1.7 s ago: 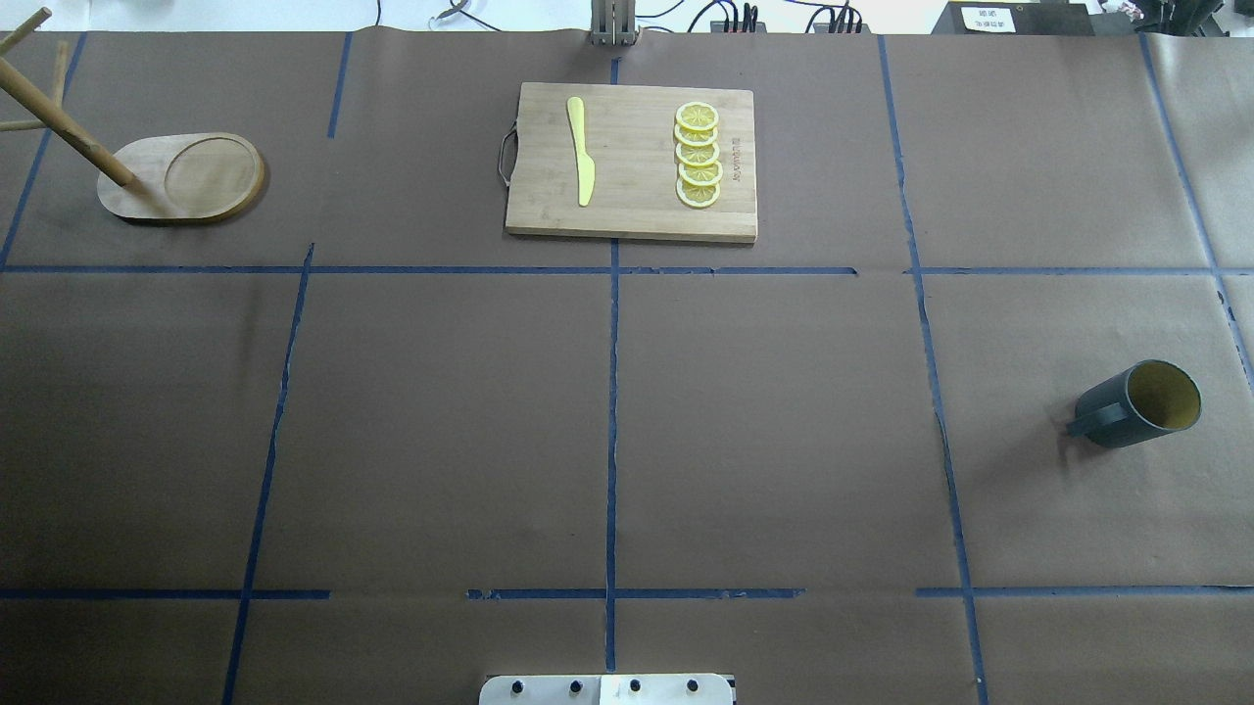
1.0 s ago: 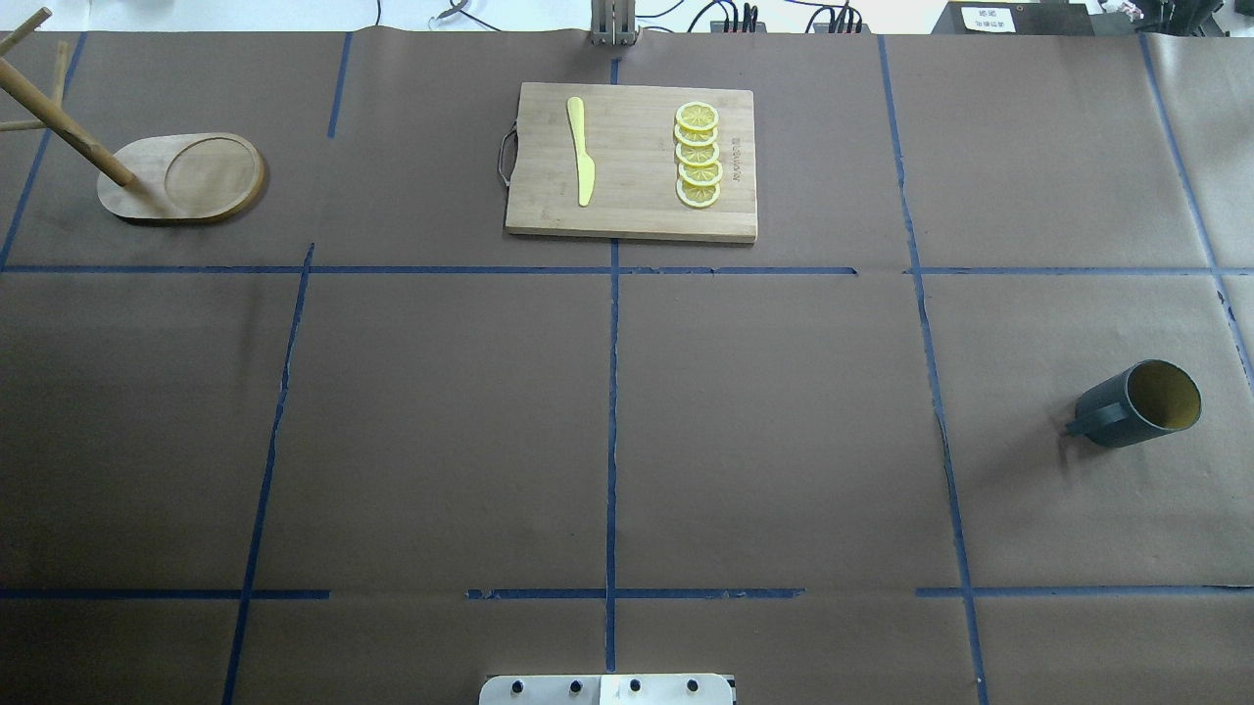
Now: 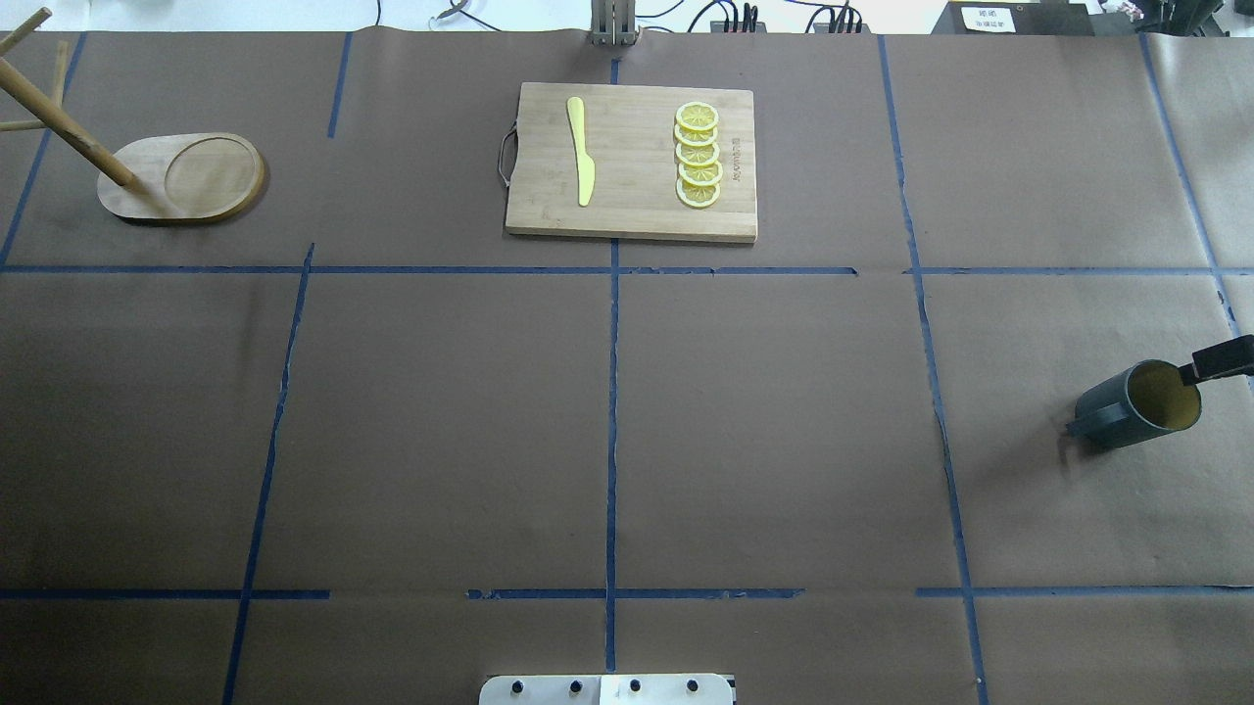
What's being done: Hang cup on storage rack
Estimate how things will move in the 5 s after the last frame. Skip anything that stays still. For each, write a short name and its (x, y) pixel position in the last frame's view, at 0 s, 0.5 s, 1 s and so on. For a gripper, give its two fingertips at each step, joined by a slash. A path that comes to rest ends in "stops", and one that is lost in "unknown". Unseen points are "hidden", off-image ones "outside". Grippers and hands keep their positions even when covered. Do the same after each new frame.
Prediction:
dark teal mug: (1136, 403) (1136, 403) (1136, 403) (1127, 407) (1059, 380) (889, 351) (706, 356) (616, 395) (604, 413) stops
robot's right gripper: (1184, 378)/outside (1158, 400)/(1221, 399) (1136, 406)/(1187, 418) (1153, 425)/(1164, 428) (1090, 396)/(1093, 396) (913, 344)/(917, 344) (725, 368)/(728, 369) (638, 421)/(642, 423) (637, 430)/(642, 433) (603, 405)/(645, 422) (637, 328)/(721, 354)

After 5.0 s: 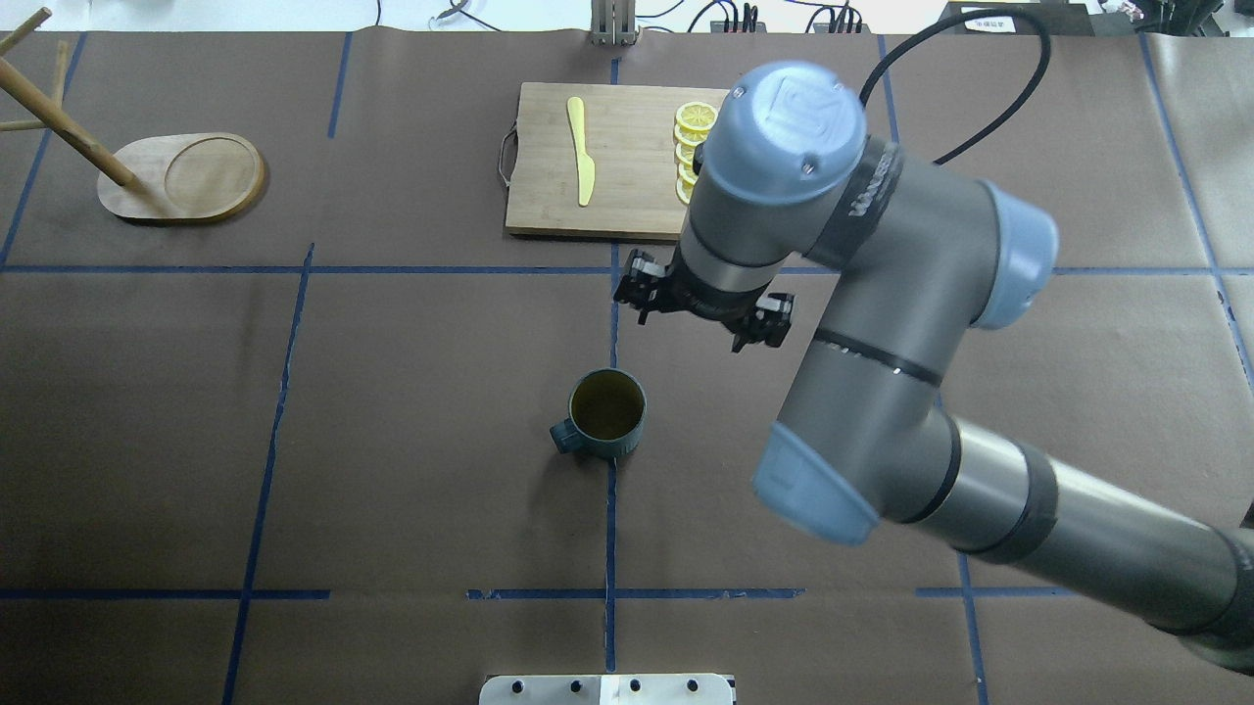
robot's left gripper: outside outside outside outside outside/(1, 259) (190, 228)/(226, 284) (412, 308)/(453, 370) (505, 401)/(550, 461) (542, 427)/(587, 485) (535, 407)/(580, 462) (566, 412)/(609, 465)
robot's right gripper: (651, 316)/(736, 341) (897, 206)/(982, 206) (1178, 249)/outside outside outside outside outside stops

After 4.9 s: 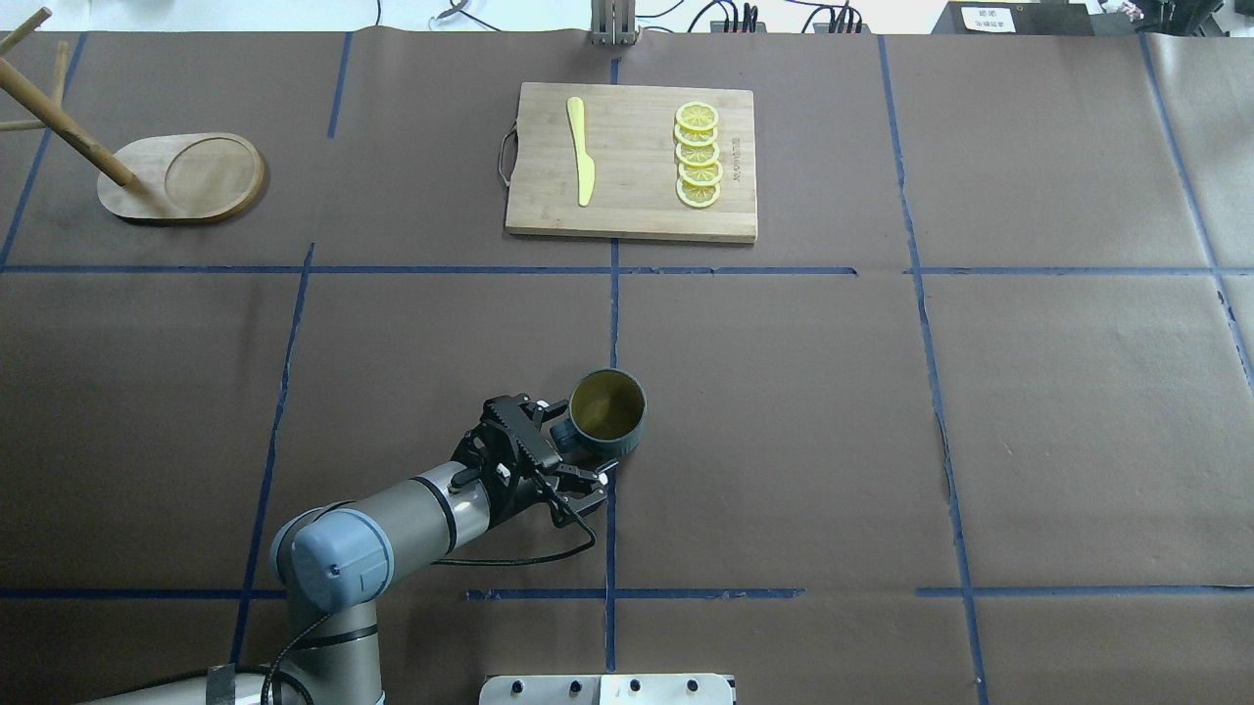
dark teal mug: (604, 413) (617, 404) (630, 394) (575, 313) (498, 208) (421, 103) (329, 29) (199, 1) (134, 1) (114, 4) (96, 12)
robot's left gripper: (561, 412)/(605, 466) (580, 417)/(612, 455) (596, 423)/(606, 435) (592, 393)/(605, 404) (538, 304)/(550, 306) (442, 169)/(448, 157) (323, 44)/(320, 22) outside outside (109, 11)/outside (86, 23)/(70, 4)

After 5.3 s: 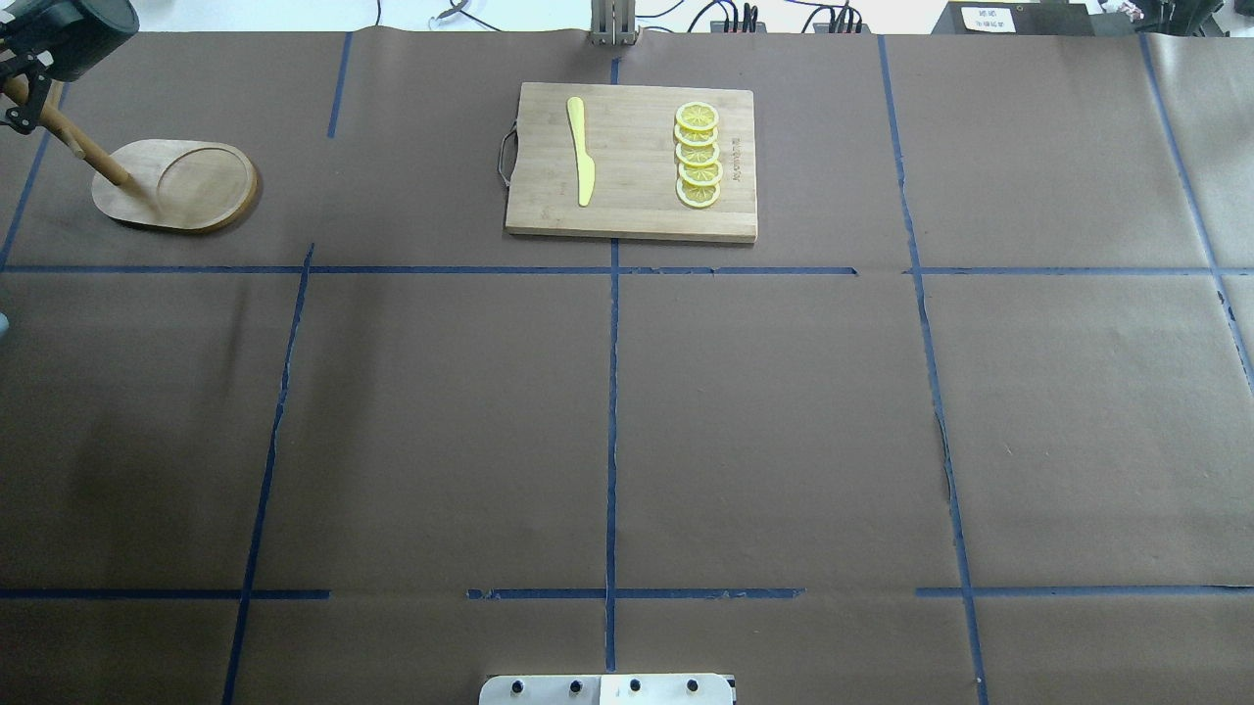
dark teal mug: (74, 27) (58, 45) stops
robot's left gripper: (67, 42)/(50, 23) (48, 63)/(30, 45) (45, 78)/(27, 59) (41, 93)/outside outside outside outside outside outside outside outside

